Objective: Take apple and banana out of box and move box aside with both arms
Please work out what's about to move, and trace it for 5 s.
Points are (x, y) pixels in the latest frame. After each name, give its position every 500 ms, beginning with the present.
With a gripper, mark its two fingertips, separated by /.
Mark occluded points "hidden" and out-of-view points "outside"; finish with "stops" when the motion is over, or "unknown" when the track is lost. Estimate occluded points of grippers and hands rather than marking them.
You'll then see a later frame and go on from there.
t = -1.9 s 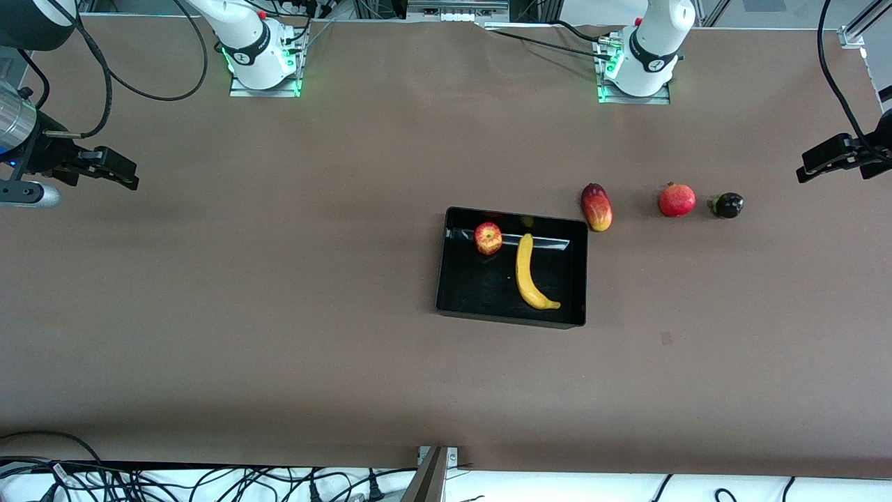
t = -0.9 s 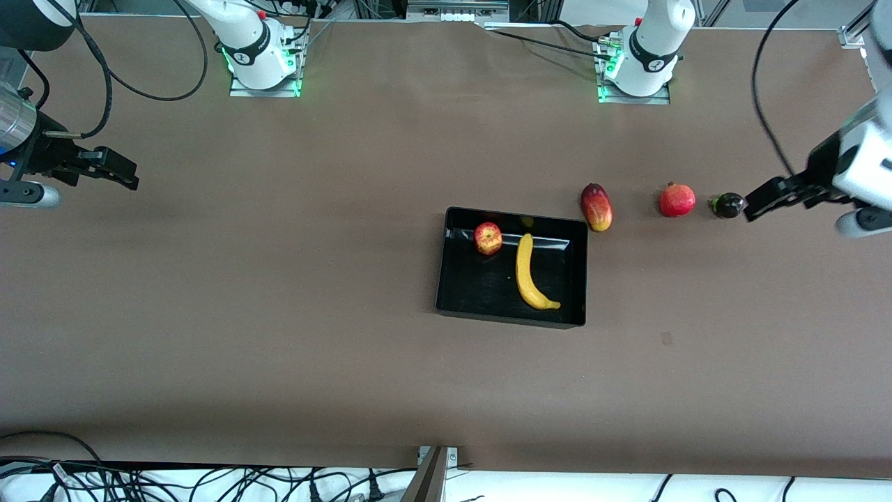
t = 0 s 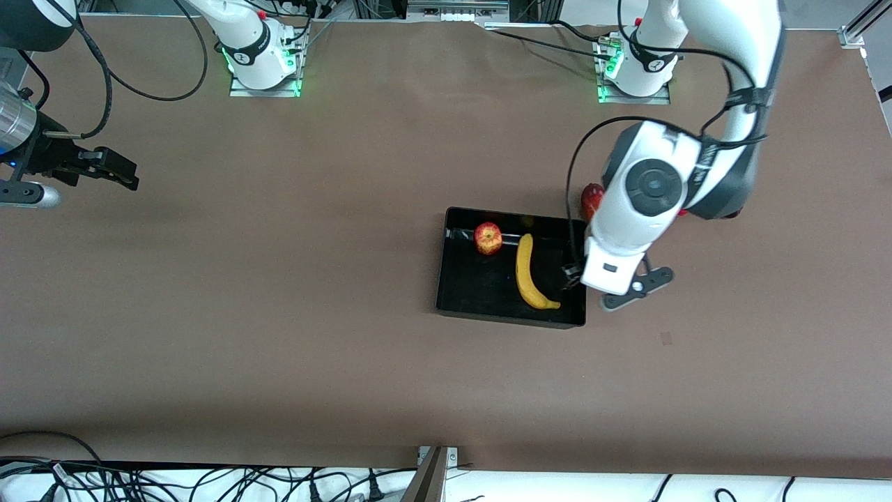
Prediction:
red-yellow apple: (488, 238) hidden hidden (488, 238) (488, 238) hidden hidden hidden (684, 286) (688, 314) (690, 316)
robot's left gripper: (566, 285)/(604, 266) (502, 263)/(540, 253) (476, 246)/(513, 238) (471, 239)/(506, 233) (476, 241)/(500, 236) (476, 242)/(501, 236) (520, 256)/(547, 248) (620, 263)/(649, 260) (669, 282)/(697, 281) (676, 313)/(702, 312) (673, 317)/(701, 316)

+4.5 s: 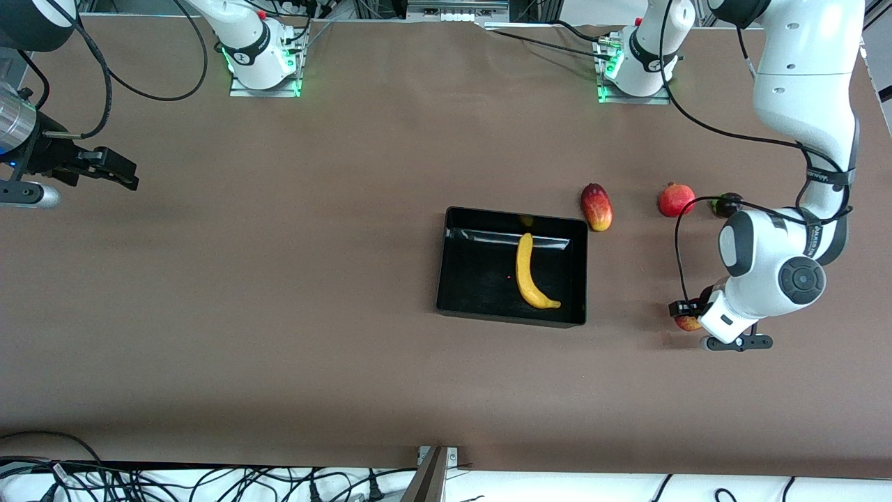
yellow banana: (530, 276) (530, 276) (530, 276) (530, 276) (530, 276) (530, 276) (530, 276) (540, 271) (550, 267) (602, 266) (677, 268)
black box: (511, 266) (511, 266) (511, 266) (511, 266) (511, 266) (511, 266) (512, 266) (520, 265) (527, 264) stops
robot's left gripper: (676, 314)/(702, 312) (672, 317)/(701, 316) (662, 307)/(703, 302) (565, 287)/(604, 274) (540, 299)/(575, 283) (519, 289)/(554, 275) (517, 270)/(552, 261) (521, 269)/(552, 261) (530, 268)/(543, 264) (537, 248)/(552, 245) (644, 243)/(661, 243)
robot's right gripper: (78, 181)/(133, 185) (78, 181)/(133, 185) (78, 181)/(133, 185) (78, 181)/(133, 185) (78, 181)/(133, 185) (78, 181)/(133, 185) (78, 181)/(133, 185) (78, 181)/(133, 185) (78, 181)/(133, 185) (78, 181)/(133, 185) (96, 168)/(150, 170)

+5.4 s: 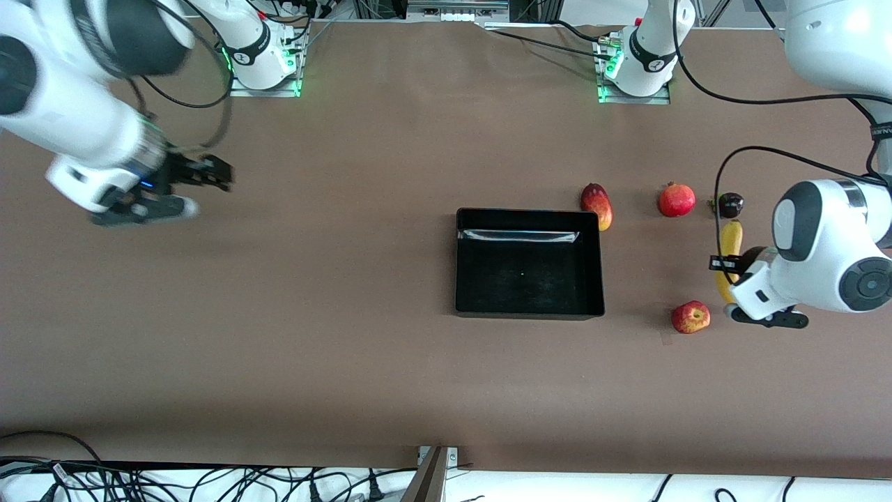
yellow banana: (732, 269) (740, 292) (744, 308) (744, 317) stops
black box: (530, 264) (530, 264) (530, 264) (530, 264) (528, 265) (470, 271) (338, 277) (260, 276) (257, 255) stops
robot's left gripper: (715, 262)/(731, 263) (731, 291)/(746, 293) (731, 306)/(746, 307) (726, 308)/(747, 310) (737, 296)/(780, 299) (752, 251)/(800, 255) (764, 192)/(820, 193) (755, 171)/(814, 170) (760, 153)/(820, 153) (768, 143)/(828, 143) (774, 144)/(834, 142)
robot's right gripper: (173, 193)/(224, 187) (325, 240)/(369, 233) (416, 256)/(456, 253) (446, 254)/(472, 252) (455, 258)/(456, 258) (403, 260)/(405, 260) (258, 266)/(260, 266) (189, 260)/(191, 260) (191, 252)/(193, 252) stops

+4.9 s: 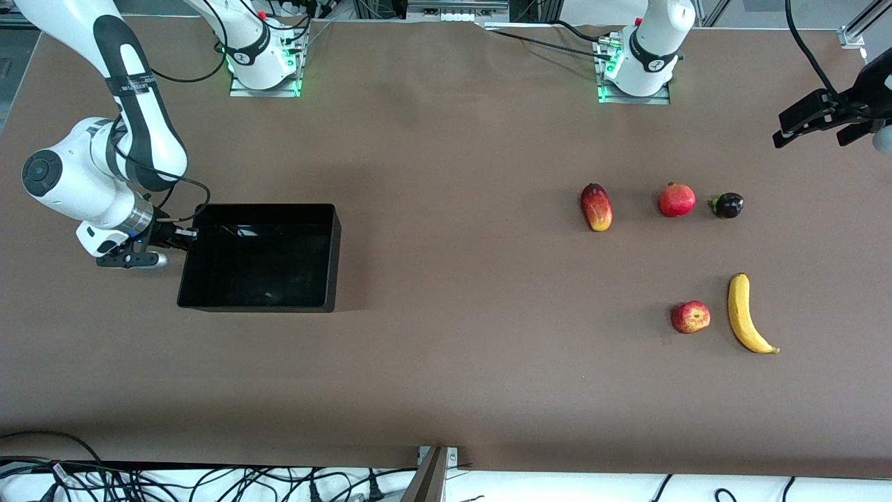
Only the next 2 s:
robot's right gripper: (192, 249)/(196, 249) (169, 242)/(199, 239) (110, 217)/(153, 209) (40, 199)/(95, 190) (46, 192)/(102, 186)

